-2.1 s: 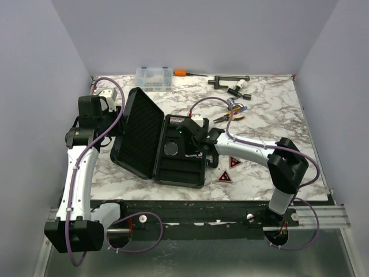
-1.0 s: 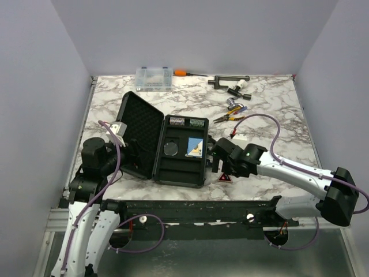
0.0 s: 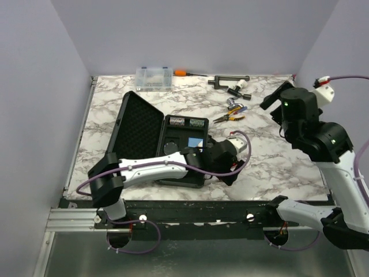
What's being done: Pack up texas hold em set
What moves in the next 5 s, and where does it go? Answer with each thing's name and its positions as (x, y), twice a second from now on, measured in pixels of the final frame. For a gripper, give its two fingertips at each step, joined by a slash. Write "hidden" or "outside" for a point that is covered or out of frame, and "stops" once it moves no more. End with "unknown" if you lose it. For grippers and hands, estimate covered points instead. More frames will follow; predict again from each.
robot's left gripper: (222, 166)/(236, 177) (224, 173)/(239, 184) (220, 175)/(234, 185) (221, 174)/(233, 182) (220, 175)/(231, 183) (221, 177)/(230, 184) (222, 171)/(233, 177) (193, 149)/(205, 153) (172, 140)/(183, 138) (169, 143)/(180, 139) (170, 145)/(186, 138)
robot's right gripper: (268, 97)/(288, 114) (280, 97)/(300, 114) (276, 101)/(297, 116) (274, 102)/(295, 117) (271, 104)/(293, 118) (271, 104)/(293, 118) (272, 103)/(293, 118) (269, 107)/(289, 122) (263, 112)/(283, 126) (265, 113)/(285, 127) (263, 117)/(283, 131)

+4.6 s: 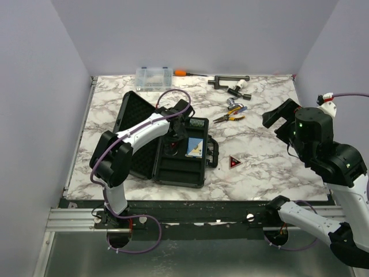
robot's left gripper: (170, 144)/(181, 139) (169, 145)/(187, 137) (163, 138)/(182, 132) (139, 137)/(161, 135) (130, 155)/(150, 159) stops
robot's right gripper: (265, 114)/(284, 128) (262, 119)/(282, 132) (252, 129)/(272, 140) (233, 143)/(253, 152) (228, 151)/(248, 157) (225, 159)/(244, 162) (226, 160)/(244, 162) (226, 158)/(243, 160) (226, 157)/(245, 160) (224, 152)/(243, 154) (227, 159)/(243, 161)

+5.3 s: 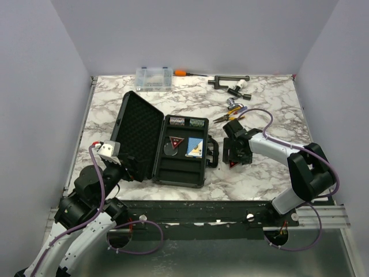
red triangular button: (234, 162) (234, 162) (233, 163) (233, 168) (233, 170) (233, 170) (233, 170) (231, 165) (222, 154) (204, 144) (194, 146)
robot's right gripper: (227, 162)/(242, 163) (226, 159)/(243, 160) (228, 159)/(241, 160) (229, 164)/(243, 170) (228, 164)/(245, 170) (230, 167)/(243, 170) (228, 167)/(242, 169) (229, 168)/(240, 169) (222, 147)/(233, 149) (194, 142)/(205, 145) (173, 143)/(183, 148)

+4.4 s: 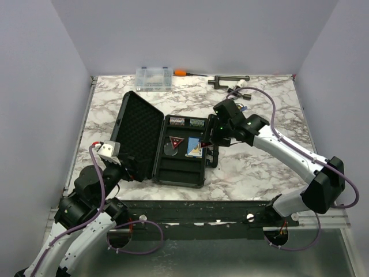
red triangular button: (206, 144) (196, 145) (186, 147) (179, 149) (178, 155) (177, 159) (174, 155) (174, 153) stops
robot's left gripper: (128, 154)/(148, 159) (127, 154)/(147, 159) (127, 153)/(147, 159) (126, 153)/(146, 158) (125, 153)/(145, 159) (124, 154)/(144, 159) (123, 154)/(143, 159) (123, 154)/(143, 159) (123, 154)/(143, 159) (123, 154)/(143, 159) (120, 146)/(141, 151)
robot's right gripper: (201, 141)/(212, 144) (174, 144)/(185, 148) (173, 143)/(183, 149) (177, 147)/(187, 154) (177, 148)/(186, 155) (178, 157)/(187, 164) (174, 153)/(183, 160) (175, 151)/(184, 157) (175, 150)/(185, 157) (171, 145)/(186, 156) (178, 141)/(196, 151)

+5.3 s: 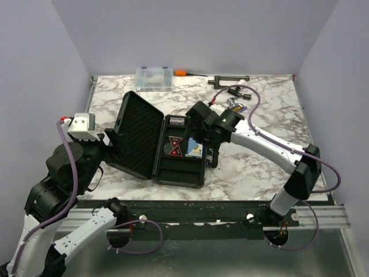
black poker case: (160, 140) (160, 140) (161, 140) (164, 139) (173, 138) (181, 142) (183, 149) stops
robot's left gripper: (105, 133)/(126, 133) (102, 124)/(102, 124) (99, 135)/(99, 135) (117, 130)/(117, 130) (141, 131)/(141, 131) (157, 135)/(157, 135) (164, 140)/(179, 142) (190, 146)/(197, 148) (200, 150)/(200, 150) (203, 155)/(203, 155) (203, 155)/(203, 155)
robot's right gripper: (187, 139)/(207, 145) (203, 152)/(222, 154) (219, 158)/(236, 160) (211, 161)/(227, 164) (204, 162)/(219, 163) (215, 154)/(232, 156) (223, 149)/(244, 154) (230, 156)/(247, 165) (226, 157)/(239, 164) (230, 160)/(231, 161) (225, 159)/(225, 159)

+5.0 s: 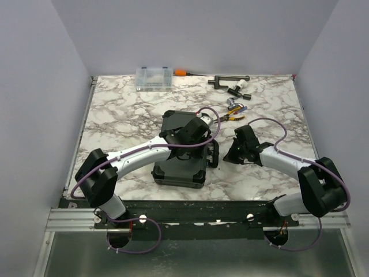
robot's right gripper: (225, 159)/(225, 159) (222, 157)/(222, 157) (220, 154)/(220, 154) (218, 153)/(218, 153) (218, 153)/(218, 153) (217, 151)/(217, 151) (211, 146)/(211, 146) (208, 147)/(208, 147) (210, 147)/(210, 147) stops

